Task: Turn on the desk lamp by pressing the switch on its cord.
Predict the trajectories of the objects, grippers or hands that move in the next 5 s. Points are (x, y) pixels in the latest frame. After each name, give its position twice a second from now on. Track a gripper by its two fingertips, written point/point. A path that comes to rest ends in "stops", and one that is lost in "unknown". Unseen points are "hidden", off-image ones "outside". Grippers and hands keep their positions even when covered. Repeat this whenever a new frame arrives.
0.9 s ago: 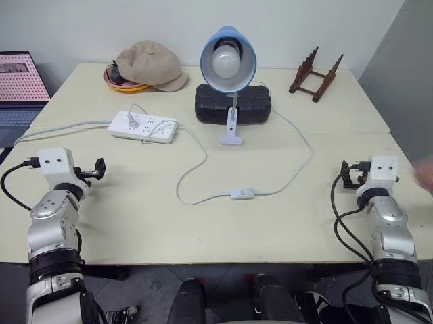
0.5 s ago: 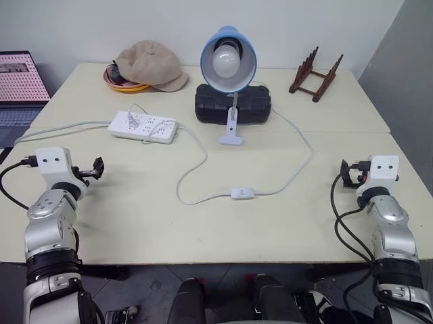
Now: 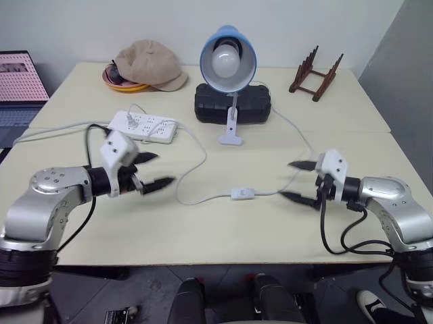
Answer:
white inline cord switch: (242, 194) (242, 194) (242, 194) (238, 181) (230, 159) (227, 161) (225, 160) (223, 161) (223, 163) (224, 163) (233, 168)
left gripper: (175, 178)/(159, 156) (184, 195)/(172, 169) (193, 212)/(184, 182) (204, 200)/(197, 180) (219, 176)/(214, 172) (226, 155)/(223, 153) (233, 159)/(229, 157) (228, 158)/(225, 157) (226, 161)/(224, 161) (221, 171)/(217, 170) (201, 190)/(185, 172)
right gripper: (278, 192)/(288, 164) (263, 196)/(268, 172) (247, 200)/(249, 180) (240, 187)/(242, 174) (232, 168)/(237, 156) (229, 169)/(234, 157) (227, 170)/(232, 157) (225, 170)/(230, 157) (224, 173)/(229, 160) (227, 172)/(232, 160) (235, 175)/(240, 165)

